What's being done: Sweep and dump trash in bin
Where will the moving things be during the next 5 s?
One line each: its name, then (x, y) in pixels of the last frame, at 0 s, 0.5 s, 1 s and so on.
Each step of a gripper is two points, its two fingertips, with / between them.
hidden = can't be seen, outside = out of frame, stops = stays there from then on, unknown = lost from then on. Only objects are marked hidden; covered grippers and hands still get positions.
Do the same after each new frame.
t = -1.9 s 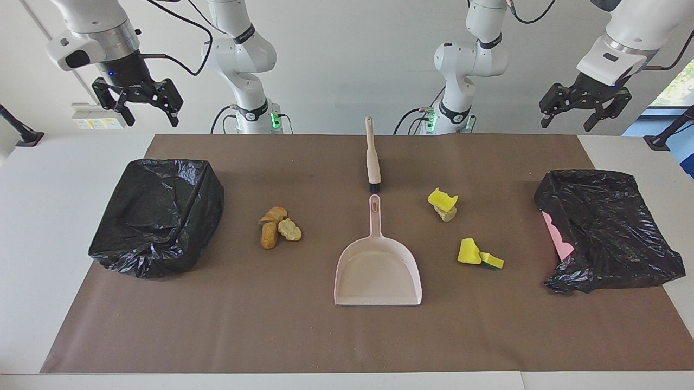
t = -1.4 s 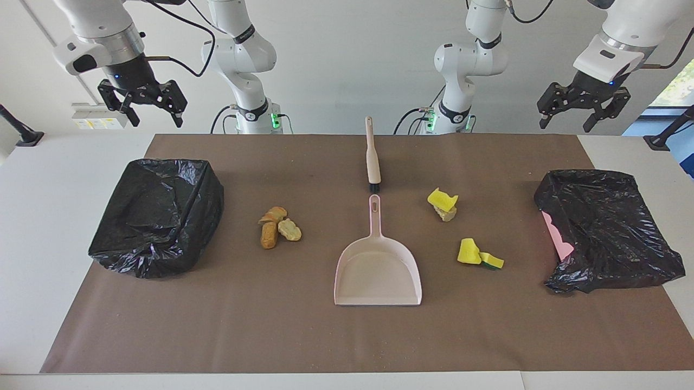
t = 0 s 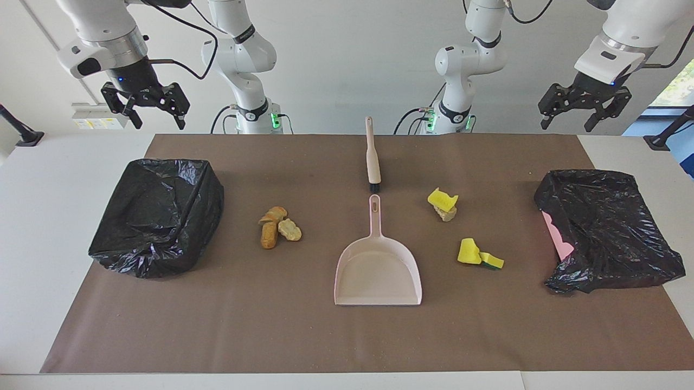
pink dustpan: (377, 264) (377, 264) (377, 264) (377, 264) (377, 264) (377, 264) (377, 264) (376, 267) (368, 267) (354, 240) (359, 212)
hand brush with beige handle: (372, 158) (372, 158) (372, 158) (372, 158) (372, 158) (372, 158) hidden hidden (409, 170) (468, 178) (481, 177)
robot's left gripper: (546, 126)/(587, 128) (547, 126)/(588, 128) (510, 125)/(547, 129) (414, 133)/(444, 137) (367, 136)/(393, 137) (358, 132)/(382, 133) (364, 134)/(378, 134) (367, 135)/(374, 135) (394, 145)/(401, 145) (453, 148)/(460, 146) (466, 149)/(473, 147)
robot's right gripper: (141, 126)/(181, 127) (142, 127)/(181, 127) (186, 145)/(225, 147) (267, 196)/(302, 199) (316, 220)/(348, 222) (359, 225)/(390, 225) (357, 223)/(387, 222) (365, 224)/(376, 223) (338, 229)/(349, 225) (312, 212)/(319, 205) (318, 195)/(321, 186)

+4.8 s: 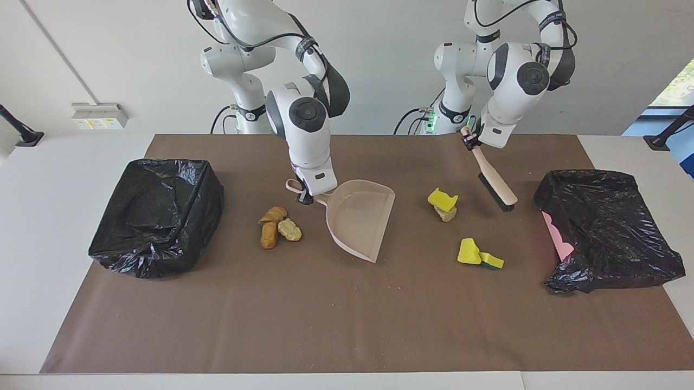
pink dustpan: (355, 216) (366, 206) stops
hand brush with beige handle: (491, 175) (466, 179) (412, 184) (395, 180) (431, 194) (481, 217) (509, 241) (494, 244) (442, 225) (396, 203) (403, 198)
notched yellow sponge piece: (442, 199) (442, 199) (392, 206) (369, 203) (367, 202) (367, 202) (367, 202) (367, 202) (367, 202) (358, 195) (356, 193)
pale pastry chunk: (445, 211) (445, 211) (404, 210) (382, 209) (380, 208) (380, 208) (380, 208) (380, 208) (380, 208) (371, 200) (369, 198)
yellow sponge wedge: (468, 251) (468, 251) (468, 251) (468, 251) (468, 251) (468, 251) (468, 251) (450, 248) (408, 239) (368, 224) (363, 222)
small yellow-green sponge piece: (491, 261) (491, 261) (491, 261) (491, 261) (491, 261) (491, 261) (491, 261) (472, 254) (425, 236) (380, 216) (376, 212)
robot's left gripper: (469, 149)/(476, 146) (448, 154)/(455, 152) (400, 160)/(407, 159) (386, 155)/(393, 156) (424, 162)/(431, 162) (475, 192)/(483, 192) (521, 215)/(530, 215) (496, 214)/(504, 216) (446, 195)/(454, 198) (407, 175)/(414, 178) (403, 168)/(410, 170)
robot's right gripper: (310, 202)/(314, 193) (327, 192)/(330, 184) stops

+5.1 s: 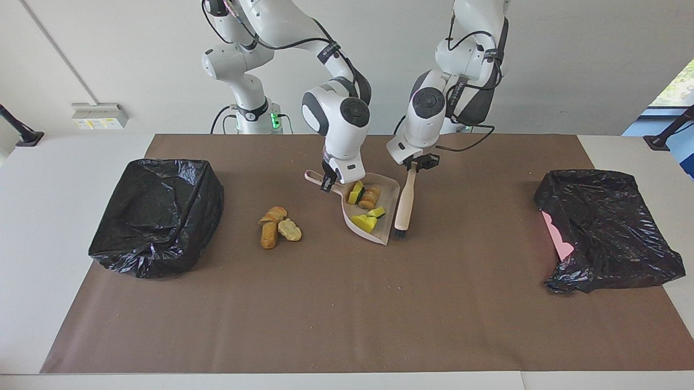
pink dustpan: (365, 205) (364, 205) (312, 194) (215, 177) (125, 174) (109, 177) (109, 178) (97, 153) (105, 139) (177, 170) (262, 209)
hand brush with beige handle: (407, 198) (427, 199) (411, 188) (377, 163) (371, 156) stops
notched yellow sponge piece: (356, 193) (355, 192) (304, 178) (210, 160) (123, 158) (121, 164) (176, 174) (182, 173) (176, 171) stops
pale pastry chunk: (369, 198) (368, 199) (318, 186) (226, 169) (139, 167) (135, 176) (172, 184) stops
yellow sponge wedge: (363, 222) (363, 223) (302, 212) (194, 197) (105, 192) (116, 203) (142, 203) stops
small yellow-green sponge piece: (376, 212) (375, 213) (321, 203) (220, 187) (133, 185) (139, 196) (164, 207) (159, 208) stops
robot's left gripper: (409, 169)/(416, 171) (418, 169)/(426, 168) (402, 165)/(410, 164) (370, 136)/(377, 136) (362, 131)/(369, 131) (361, 133)/(371, 132) (370, 151)/(394, 150) (424, 174)/(455, 176) (497, 150)/(536, 152) (534, 126)/(578, 128) (560, 125)/(601, 127)
robot's right gripper: (325, 191)/(329, 184) (325, 191)/(328, 183) (279, 170)/(285, 163) (165, 149)/(174, 142) (72, 144)/(82, 137) (51, 155)/(59, 147) (49, 160)/(54, 150) (35, 143)/(40, 133) (38, 101)/(46, 92) (125, 131)/(137, 126) (248, 166)/(260, 164)

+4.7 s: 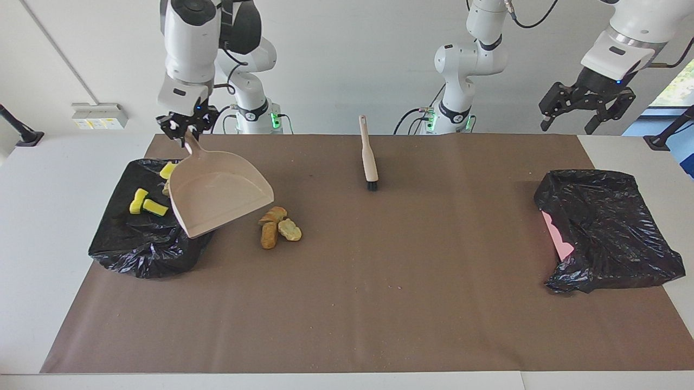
pink dustpan: (216, 187) (302, 227) (367, 258) (390, 268) (393, 267) stops
robot's left gripper: (546, 128)/(587, 130) (561, 122)/(601, 124) (553, 122)/(593, 124) (553, 122)/(593, 124) (550, 120)/(589, 121) (550, 121)/(587, 119) (533, 127)/(571, 126) (453, 182)/(489, 185) (387, 216)/(418, 219) (372, 228)/(400, 229) (386, 233)/(396, 233)
robot's right gripper: (181, 145)/(193, 141) (295, 184)/(307, 184) (363, 217)/(374, 217) (381, 229)/(391, 229) (381, 228)/(393, 228) (361, 195)/(391, 195) (353, 148)/(381, 147) (348, 124)/(373, 121) (351, 132)/(374, 129) (360, 133)/(366, 132) (356, 135)/(363, 134)

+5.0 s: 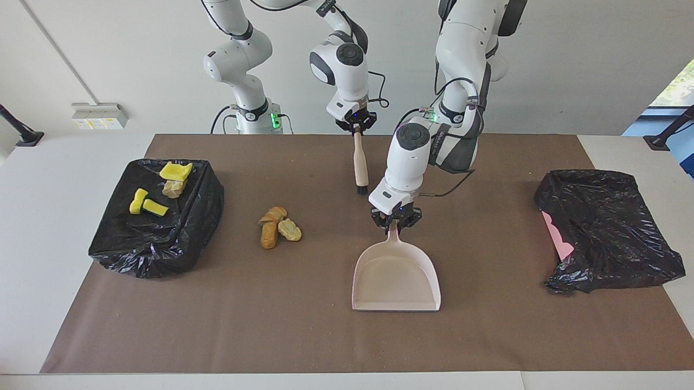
pink dustpan: (396, 270) (394, 258) (385, 234) (379, 223) (378, 219) (378, 219) (380, 219) (384, 219) (390, 212) (391, 203) (391, 200)
hand brush with beige handle: (360, 159) (302, 170) (248, 193) (256, 206) (304, 198) (336, 183) (318, 174) (305, 173) (318, 179) (347, 177) (354, 167)
small golden croissant: (273, 215) (273, 215) (273, 215) (278, 211) (316, 199) (337, 192) (338, 192) (339, 192) (340, 192) (360, 191) (379, 191)
brown bread roll: (269, 235) (269, 235) (269, 235) (278, 232) (321, 222) (352, 215) (358, 214) (362, 213) (367, 205) (376, 206) (381, 215)
small pale croissant: (290, 230) (290, 230) (290, 230) (296, 229) (342, 221) (372, 216) (375, 216) (379, 214) (384, 208) (391, 202) (398, 203)
robot's left gripper: (386, 233)/(397, 233) (402, 217)/(412, 219) (413, 206)/(419, 213) (412, 201)/(416, 209) (412, 201)/(416, 208) (413, 201)/(416, 208) (414, 202)/(417, 209) (421, 204)/(425, 212) (428, 202)/(430, 209) (424, 189)/(426, 197) (424, 188)/(426, 195)
robot's right gripper: (355, 135)/(362, 134) (300, 140)/(308, 140) (236, 160)/(244, 160) (241, 182)/(249, 182) (301, 170)/(308, 168) (335, 156)/(342, 154) (307, 139)/(314, 136) (302, 139)/(309, 139) (317, 148)/(324, 148) (351, 150)/(358, 150) (356, 135)/(364, 134)

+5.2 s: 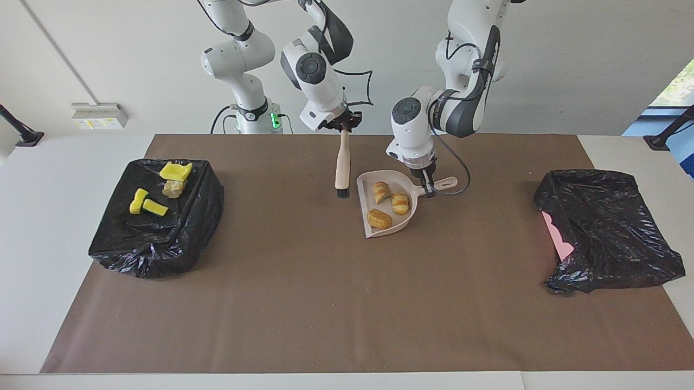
pink dustpan: (393, 202) (434, 204) (505, 198) (589, 189) (627, 181) (646, 181) (643, 170) (652, 162) (647, 164) (578, 194) (518, 204)
small golden croissant: (381, 192) (419, 193) (485, 190) (563, 183) (597, 173) (613, 171) (604, 168) (582, 176) (567, 186) hidden (565, 187)
brown bread roll: (380, 219) (425, 223) (509, 218) (611, 209) (644, 201) (653, 204) (632, 206) (622, 211) (621, 211) hidden (621, 211)
small pale croissant: (400, 204) (443, 204) (513, 197) (595, 185) (633, 175) (653, 175) (621, 186) (584, 201) (585, 203) hidden (587, 203)
robot's left gripper: (429, 190)/(432, 197) (468, 190)/(472, 197) (551, 172)/(559, 179) (616, 155)/(627, 159) (685, 139)/outside outside (690, 136)/outside outside outside (621, 159)/(631, 166) (558, 181)/(565, 190)
robot's right gripper: (341, 129)/(349, 129) (344, 119)/(351, 119) (348, 130)/(354, 130) (351, 132)/(358, 132) (345, 131)/(352, 131) (343, 132)/(350, 132) (334, 142)/(360, 141) (286, 171)/(316, 171) (214, 167)/(247, 170) (140, 135)/(177, 138) (124, 120)/(161, 122)

